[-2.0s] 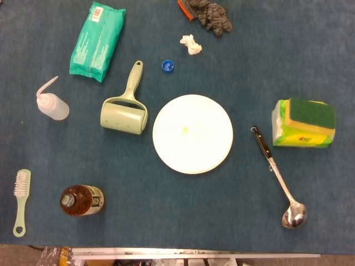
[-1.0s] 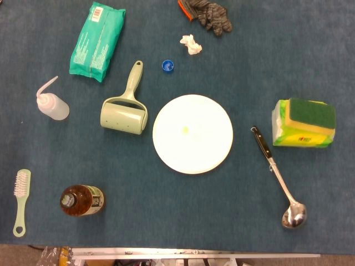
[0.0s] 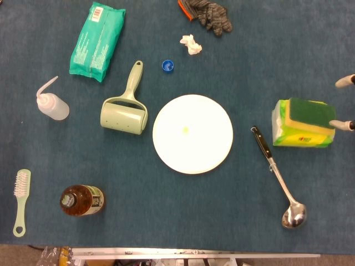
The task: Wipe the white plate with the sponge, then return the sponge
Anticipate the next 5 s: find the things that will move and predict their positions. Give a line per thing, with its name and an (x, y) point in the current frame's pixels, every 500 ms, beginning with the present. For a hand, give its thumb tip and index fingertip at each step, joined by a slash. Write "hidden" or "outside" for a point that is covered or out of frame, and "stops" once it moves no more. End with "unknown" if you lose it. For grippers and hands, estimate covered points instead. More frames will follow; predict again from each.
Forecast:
green and yellow sponge: (311, 116) (311, 116) (311, 116) (311, 113) (305, 107) (279, 103) (247, 112) (218, 122) (205, 128) (201, 129) (207, 125)
five-fingered robot hand: (330, 122)/(336, 85) (319, 129)/(321, 95) (318, 135)/(316, 100) (323, 131)/(316, 99) (320, 120)/(310, 93) (297, 113)/(283, 85) (266, 118)/(248, 94) (236, 125)/(217, 103) (223, 131)/(204, 109) (219, 132)/(200, 110) (225, 127)/(206, 105)

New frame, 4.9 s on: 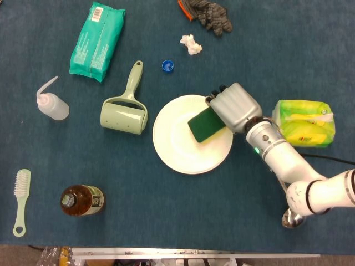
green and yellow sponge: (210, 124) (195, 129) (206, 127) (208, 122) (201, 128) (207, 127) (203, 122) (199, 123) (209, 118) (232, 104) (266, 104)
five-fingered robot hand: (228, 126)/(209, 104) (213, 131)/(194, 109) (224, 129)/(204, 108) (225, 124)/(206, 102) (218, 130)/(199, 109) (225, 129)/(205, 109) (222, 124)/(201, 104) (218, 124)/(197, 105) (227, 120)/(206, 100) (252, 110)/(232, 85) (286, 113)/(269, 84)

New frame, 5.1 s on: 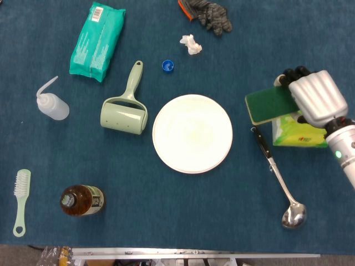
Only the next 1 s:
green and yellow sponge: (273, 104) (303, 112) (301, 100)
five-fingered robot hand: (293, 115)/(277, 85) (321, 125)/(307, 95) (332, 129)/(318, 76)

